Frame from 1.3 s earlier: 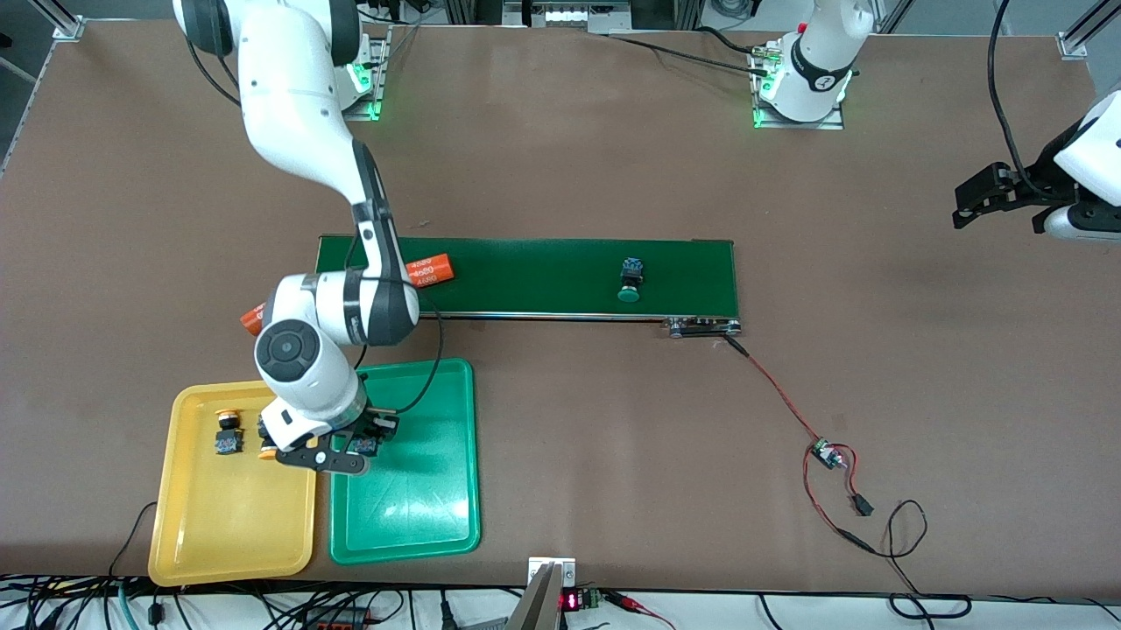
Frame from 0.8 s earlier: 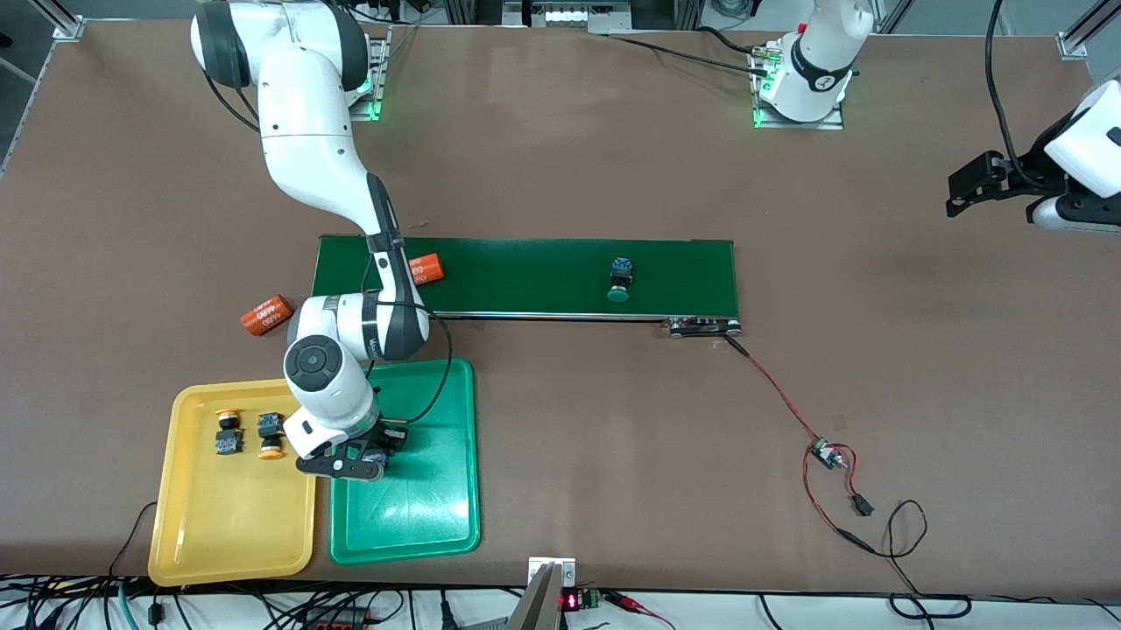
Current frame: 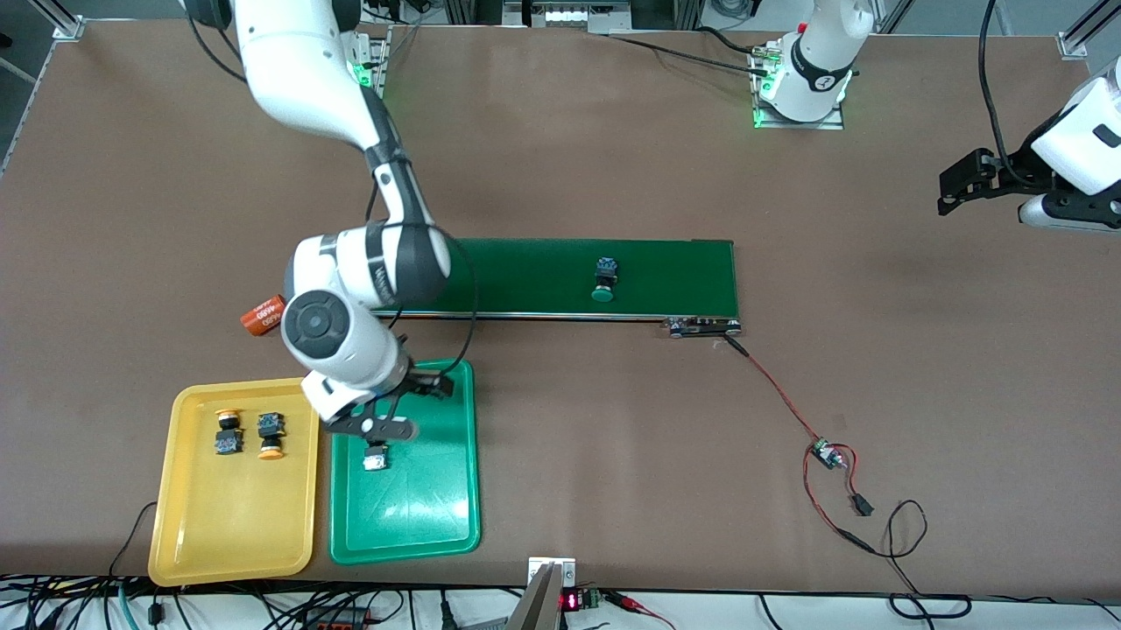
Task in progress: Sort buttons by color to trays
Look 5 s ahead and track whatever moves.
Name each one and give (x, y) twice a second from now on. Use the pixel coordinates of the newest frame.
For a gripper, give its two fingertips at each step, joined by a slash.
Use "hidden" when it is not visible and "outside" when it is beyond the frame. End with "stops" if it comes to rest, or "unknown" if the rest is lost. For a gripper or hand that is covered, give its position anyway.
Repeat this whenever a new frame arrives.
green button with black body: (604, 280) (594, 280) (583, 280) (574, 280) (569, 280) hidden hidden hidden hidden hidden (417, 420)
orange cylinder: hidden hidden (380, 271) (371, 270) (361, 270) (350, 270) (339, 270) (328, 270) (317, 270) (295, 287) (303, 318)
robot's right gripper: (387, 386)/(439, 392) (423, 331)/(474, 336) (454, 290)/(504, 300) (508, 249)/(555, 262) (527, 249)/(570, 266) (529, 260)/(572, 277) (528, 266)/(570, 283) (529, 271)/(560, 284) (531, 280)/(549, 288) (491, 332)/(512, 340) (391, 418)/(414, 420)

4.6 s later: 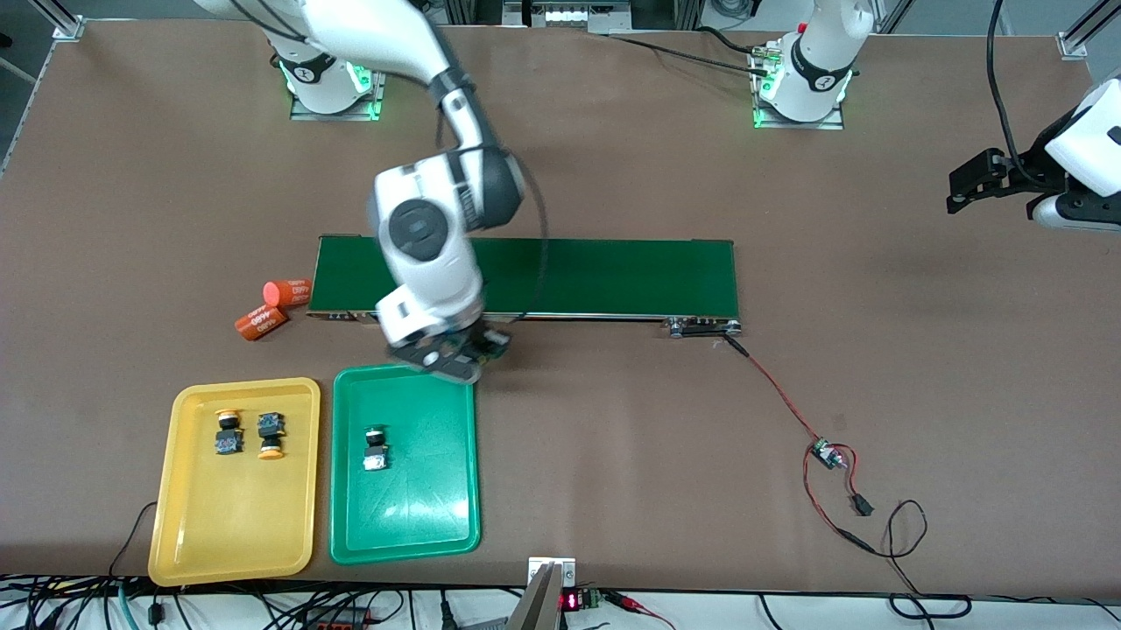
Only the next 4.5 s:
green button with black body: hidden (417, 420) (419, 431) (421, 443) stops
orange cylinder: (289, 292) (306, 326) hidden hidden hidden (315, 327) stops
robot's right gripper: (460, 352)/(482, 359) (400, 431)/(423, 433) (406, 443)/(426, 442) (392, 447)/(434, 444) (349, 424)/(402, 422) (300, 393)/(362, 391) (159, 373)/(230, 380) (58, 334)/(126, 337) (50, 274)/(120, 275) (54, 238)/(126, 239)

